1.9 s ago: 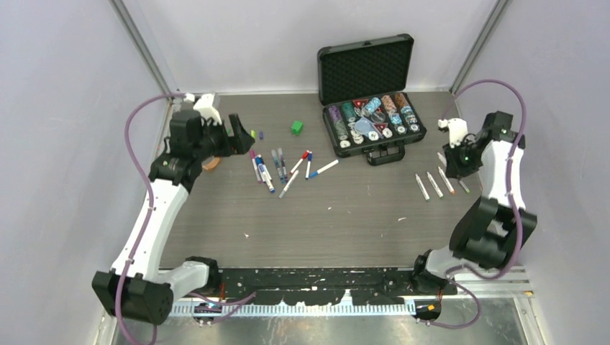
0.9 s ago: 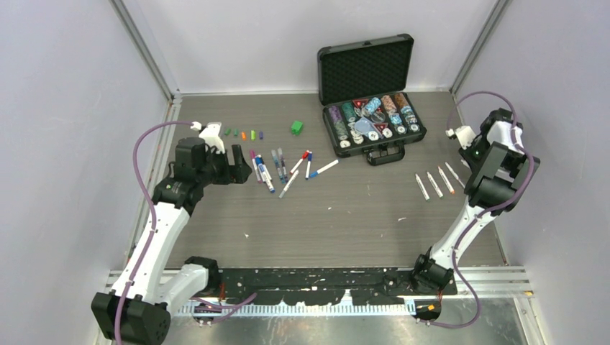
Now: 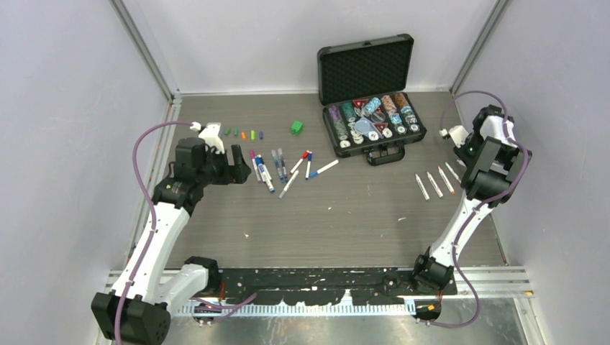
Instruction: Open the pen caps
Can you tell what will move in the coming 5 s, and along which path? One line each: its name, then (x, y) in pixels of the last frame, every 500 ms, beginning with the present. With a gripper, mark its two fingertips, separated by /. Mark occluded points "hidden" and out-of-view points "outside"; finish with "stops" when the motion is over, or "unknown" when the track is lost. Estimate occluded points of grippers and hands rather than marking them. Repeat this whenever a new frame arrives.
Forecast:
robot's left gripper: (226, 169)/(250, 169) (226, 169)/(250, 169) (226, 169)/(249, 169) (226, 169)/(249, 169) (227, 172)/(253, 171) (256, 184)/(276, 179) (293, 172)/(315, 177) (320, 161)/(332, 168) (318, 164)/(328, 170) (319, 167)/(324, 172) (321, 169)/(325, 172)
robot's right gripper: (473, 174)/(476, 172) (470, 172)/(473, 170) (468, 175)/(471, 173) (468, 174)/(472, 171) (458, 165)/(462, 163) (401, 164)/(409, 160) (389, 179)/(396, 175) (392, 175)/(400, 172) stops

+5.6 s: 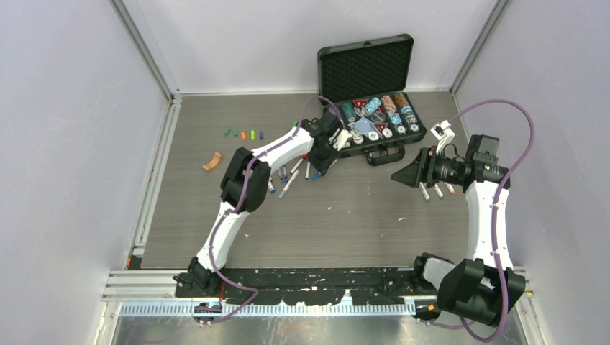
white marker with blue end: (327, 168) (334, 172) (341, 193) (346, 209) (354, 219) (357, 223) (360, 224) (352, 209) (345, 195) stops
light blue pen cap: (315, 176) (322, 184) (328, 206) (332, 222) (340, 229) (341, 228) (343, 228) (337, 204) (332, 185) stops
robot's left gripper: (320, 170)/(324, 174) (324, 179)/(324, 180) (336, 208)/(336, 208) (340, 217)/(341, 216) (349, 224)/(349, 224) (351, 224)/(352, 224) (340, 208)/(349, 206) (307, 172)/(319, 175) (320, 184)/(327, 182) (328, 183)/(333, 182) (330, 182)/(332, 182)
robot's right gripper: (392, 176)/(401, 173) (391, 178)/(400, 175) (371, 214)/(372, 195) (366, 227)/(360, 208) (362, 225)/(356, 206) (359, 224)/(358, 221) (362, 228)/(361, 224) (354, 216)/(353, 212) (344, 204)/(345, 201) stops

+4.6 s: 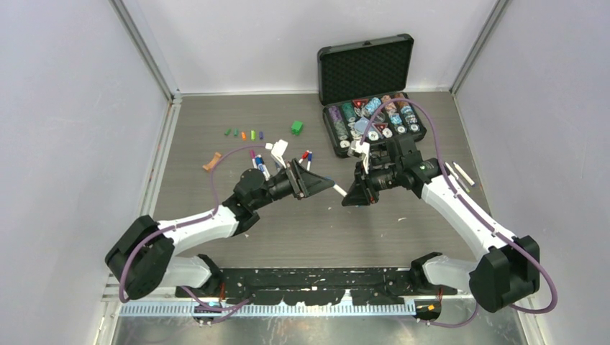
white marker with blue end: (343, 193) (342, 193) (341, 193) (335, 191) (339, 193) (343, 194) (344, 195) (345, 195) (345, 195) (350, 194) (379, 195)
light blue pen cap: (331, 183) (330, 183) (329, 184) (320, 183) (278, 156) (245, 151) (233, 157) (228, 151) stops
robot's left gripper: (330, 182)/(333, 181) (330, 182)/(332, 182) (328, 181)/(331, 181) (328, 180)/(328, 180) (271, 144)/(271, 144) (243, 148)/(244, 147) (230, 153)/(232, 152) (228, 152)/(229, 152) (221, 149)/(224, 149) (218, 149)/(226, 148) (222, 135)/(237, 130)
robot's right gripper: (343, 203)/(343, 200) (342, 203)/(343, 201) (341, 204)/(342, 202) (341, 204)/(342, 202) (342, 205)/(342, 203) (347, 204)/(348, 201) (348, 203)/(349, 200) (349, 203)/(350, 200) (349, 204)/(350, 201) (352, 203)/(353, 200) (382, 201)/(384, 198)

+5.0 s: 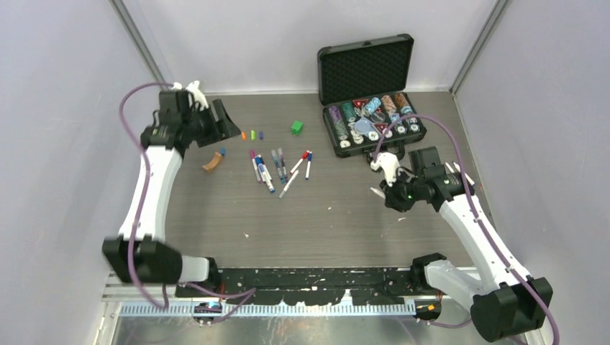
white marker with blue end: (382, 195) (402, 210) (421, 224) (423, 230) stops
robot's left gripper: (223, 137)/(240, 131) (230, 179)/(250, 175) (229, 183)/(250, 180) (229, 183)/(250, 180) (237, 186)/(256, 181) (253, 193)/(272, 189) (260, 171)/(272, 167) (258, 169)/(269, 166) stops
robot's right gripper: (387, 204)/(390, 201) (424, 231)/(426, 229) (429, 234)/(432, 232) (424, 237)/(431, 233) (421, 227)/(431, 219) (393, 191)/(403, 186) (388, 194)/(398, 188) stops

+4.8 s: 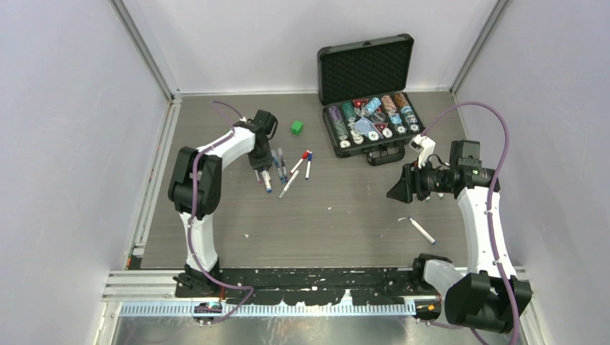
white marker with blue end: (266, 177) (265, 174) (310, 189) (334, 188) (347, 185) (349, 183) (351, 185) (352, 187) (352, 188) (351, 185) (349, 184)
blue pen cap: hidden hidden (306, 166) (328, 163) (340, 160) (343, 159) (343, 160) (343, 162) (343, 164) (340, 159) (316, 143)
robot's left gripper: (262, 170)/(266, 169) (261, 165)/(265, 163) (306, 177)/(309, 175) (334, 173)/(336, 172) (344, 171)/(347, 170) (348, 171)/(350, 170) (339, 170)/(351, 168) (333, 166)/(344, 164) (340, 165)/(348, 163) (344, 160)/(345, 159) (333, 153)/(334, 152)
robot's right gripper: (388, 194)/(397, 188) (385, 195)/(394, 189) (356, 190)/(361, 186) (348, 182)/(352, 183) (344, 184)/(347, 185) (343, 186)/(345, 186) (345, 188)/(346, 188) (345, 192)/(346, 191) (346, 193)/(346, 192) (346, 191)/(346, 190) (343, 182)/(344, 181)

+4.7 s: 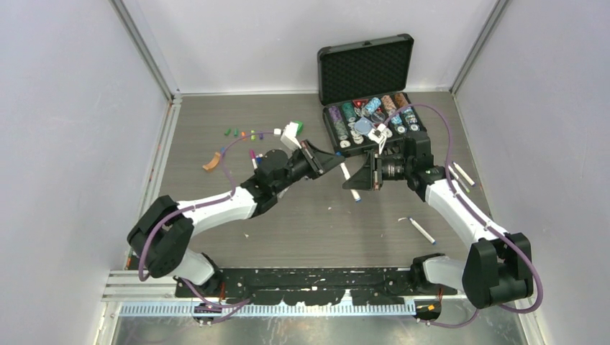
white marker with blue end: (350, 182) (349, 186) (349, 190) (357, 194) (366, 193) (369, 192) (370, 192) (370, 192) (371, 193) (372, 192) (387, 194)
blue pen cap: (338, 156) (295, 131) (258, 115) (248, 133) hidden hidden hidden (233, 153) stops
robot's left gripper: (339, 156)/(340, 155) (326, 152)/(327, 152) (263, 112)/(264, 110) (248, 141)/(250, 140) (239, 157)/(242, 156) (237, 161)/(239, 160) (236, 158)/(239, 158) (232, 155)/(235, 154) (230, 156)/(233, 156) (230, 156)/(235, 156) (222, 150)/(237, 147)
robot's right gripper: (344, 186)/(345, 185) (341, 180)/(342, 178) (346, 198)/(346, 197) (356, 202)/(357, 200) (365, 200)/(366, 198) (368, 198)/(369, 196) (369, 198)/(370, 196) (369, 198)/(371, 196) (369, 199)/(371, 197) (370, 199)/(371, 197) (380, 198)/(382, 196)

